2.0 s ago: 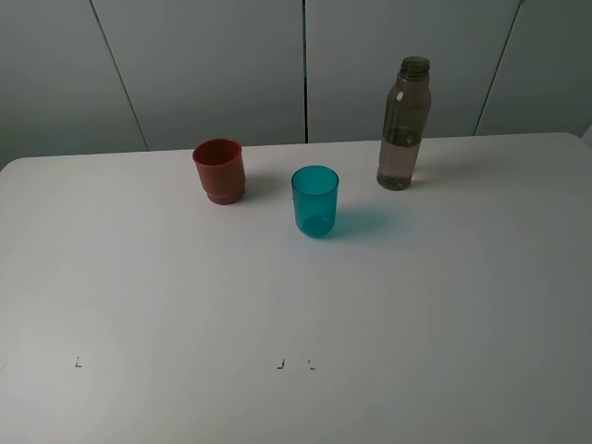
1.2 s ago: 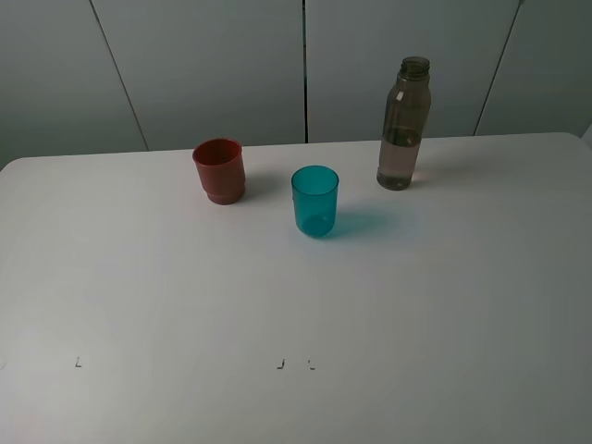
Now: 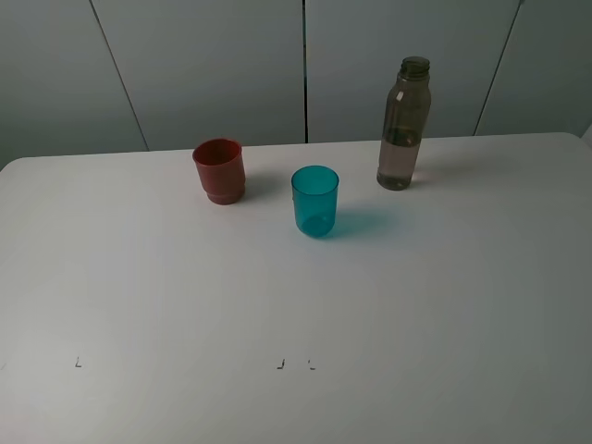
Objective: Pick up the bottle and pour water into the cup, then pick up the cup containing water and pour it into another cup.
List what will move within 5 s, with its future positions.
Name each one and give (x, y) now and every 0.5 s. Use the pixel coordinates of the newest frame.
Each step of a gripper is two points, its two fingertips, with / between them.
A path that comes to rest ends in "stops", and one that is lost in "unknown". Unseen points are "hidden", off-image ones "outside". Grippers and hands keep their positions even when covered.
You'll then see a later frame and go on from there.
black robot gripper: outside outside outside (512, 158)/(517, 149) (443, 179)/(454, 168) (419, 179)/(438, 163) (393, 161)/(422, 148) (379, 148)/(416, 136) (373, 145)/(413, 132) (370, 145)/(411, 131) (370, 140)/(411, 127)

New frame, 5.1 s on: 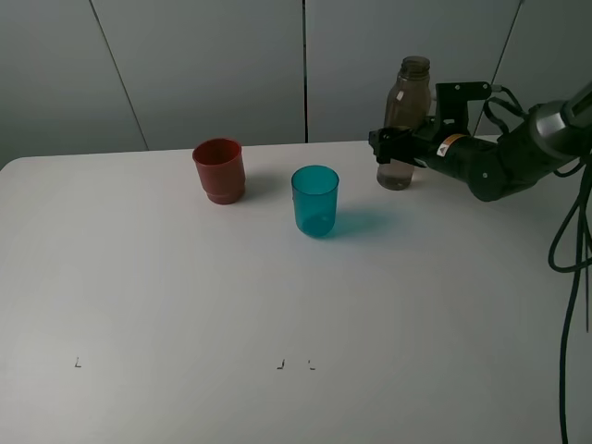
smoky transparent bottle: (403, 126) (404, 125) (405, 123) (405, 123) (398, 114) (383, 103) (363, 113) (362, 118) stops
black robot gripper: (370, 139)/(411, 126) (369, 128)/(410, 115) (371, 130)/(408, 116) (373, 136)/(407, 119) (367, 129)/(402, 111) (355, 119)/(389, 100) (339, 133)/(368, 105) (347, 139)/(365, 105) (354, 145)/(362, 105) (359, 146)/(361, 105) (364, 144)/(359, 104)

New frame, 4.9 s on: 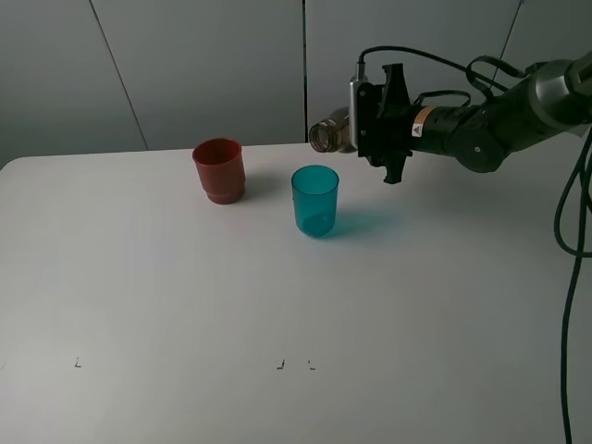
smoky transparent bottle: (364, 123) (364, 122) (366, 119) (367, 116) (368, 114) (369, 112) (370, 110) (371, 109) stops
black robot gripper: (364, 144)/(359, 105) (366, 143)/(359, 103) (369, 141)/(358, 101) (370, 137)/(357, 100) (372, 136)/(357, 98) (374, 133)/(357, 96) (376, 131)/(358, 94) (376, 131)/(358, 94) (378, 130)/(358, 94) (379, 129)/(357, 94) (380, 126)/(358, 92)

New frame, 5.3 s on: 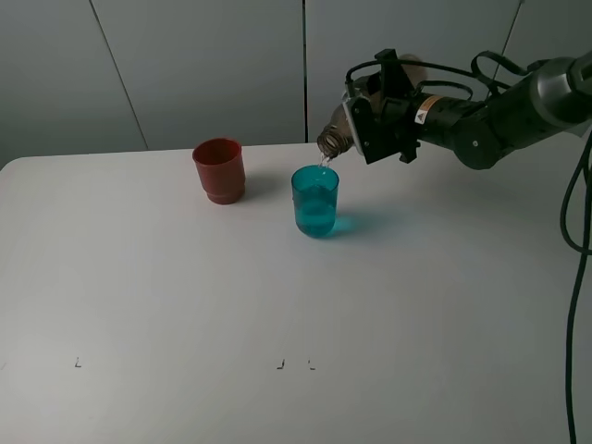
smoky transparent bottle: (374, 105) (374, 104) (372, 105) (370, 107) (366, 114) (365, 114) (382, 100) (411, 96) (426, 109) (433, 117) (432, 121)
black robot gripper: (381, 125)/(358, 91) (381, 125)/(358, 91) (379, 126)/(358, 91) (375, 128)/(358, 92) (367, 136)/(360, 97) (351, 135)/(369, 99) (356, 117)/(389, 94) (379, 109)/(417, 94) (393, 119)/(430, 105) (400, 125)/(437, 112) (398, 128)/(436, 114)

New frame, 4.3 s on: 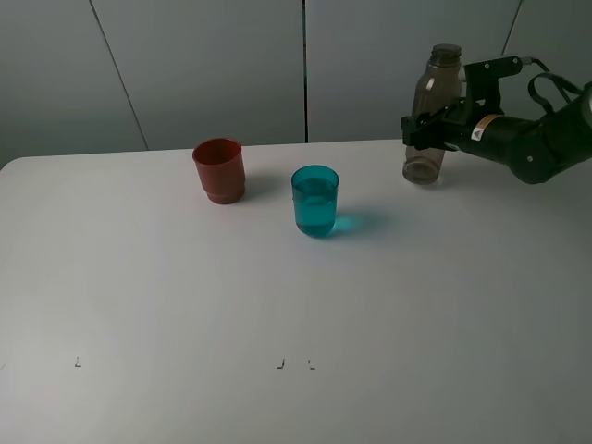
black robot gripper: (401, 124)/(438, 111) (399, 127)/(436, 113) (397, 129)/(435, 116) (394, 133)/(440, 119) (403, 147)/(452, 130) (403, 179)/(451, 155) (385, 223)/(433, 189) (358, 237)/(403, 199) (337, 235)/(380, 198) (324, 235)/(366, 200) (310, 235)/(352, 201)

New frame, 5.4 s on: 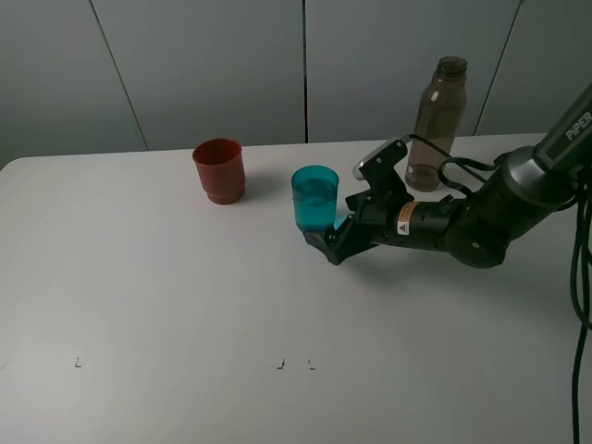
teal transparent cup: (315, 201) (315, 201) (315, 201) (315, 201) (315, 201) (315, 201) (315, 201) (315, 200) (316, 197) (317, 196) (319, 185)
black robot gripper: (303, 233)/(346, 201) (297, 227)/(340, 193) (291, 221)/(334, 188) (284, 218)/(329, 184) (283, 210)/(326, 177) (283, 208)/(325, 177) (281, 207)/(324, 176) (281, 206)/(322, 176) (287, 202)/(322, 178) (287, 200)/(322, 176) (288, 190)/(324, 166)

